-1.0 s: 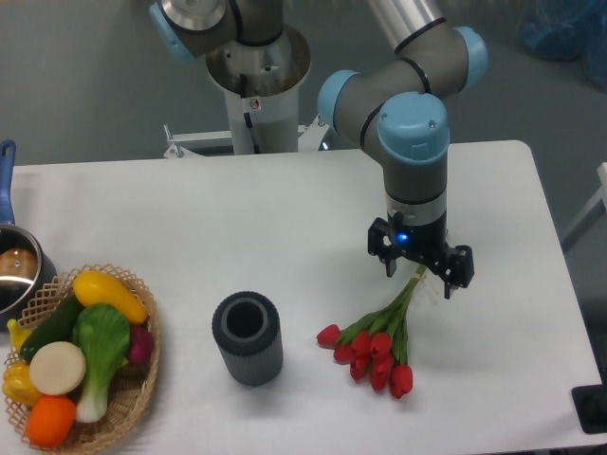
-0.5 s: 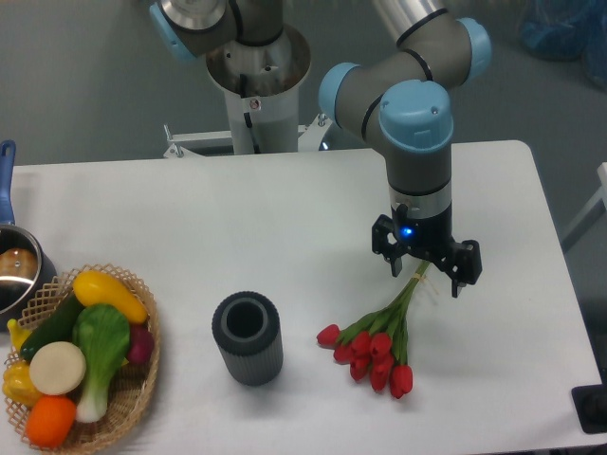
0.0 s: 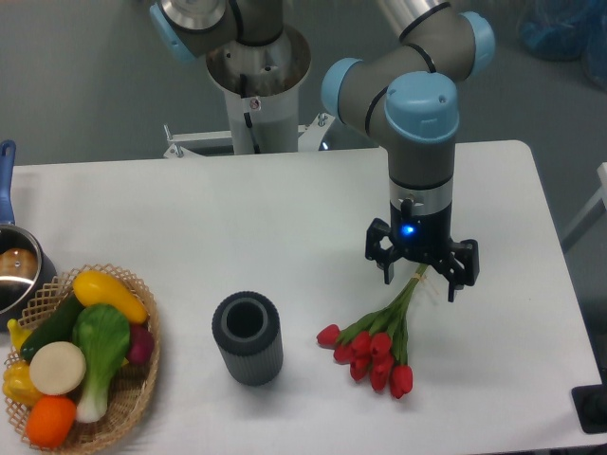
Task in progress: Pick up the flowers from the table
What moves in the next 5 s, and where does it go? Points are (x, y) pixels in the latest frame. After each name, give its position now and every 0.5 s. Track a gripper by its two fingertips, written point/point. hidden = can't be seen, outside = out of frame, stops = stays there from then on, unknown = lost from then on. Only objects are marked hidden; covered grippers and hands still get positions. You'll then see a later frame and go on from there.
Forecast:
bunch of red tulips: (378, 339) (378, 339) (378, 339) (378, 339) (378, 339) (378, 339) (378, 339) (376, 337) (378, 339) (383, 342) (400, 358)
gripper: (451, 295)/(393, 280) (456, 285)/(397, 273) (450, 287)/(395, 273) (444, 294)/(395, 274) (420, 293)/(377, 269) (423, 299)/(381, 273) (417, 296)/(387, 278) (410, 293)/(397, 286) (416, 295)/(405, 289) (418, 297)/(410, 292) (436, 311)/(426, 307)

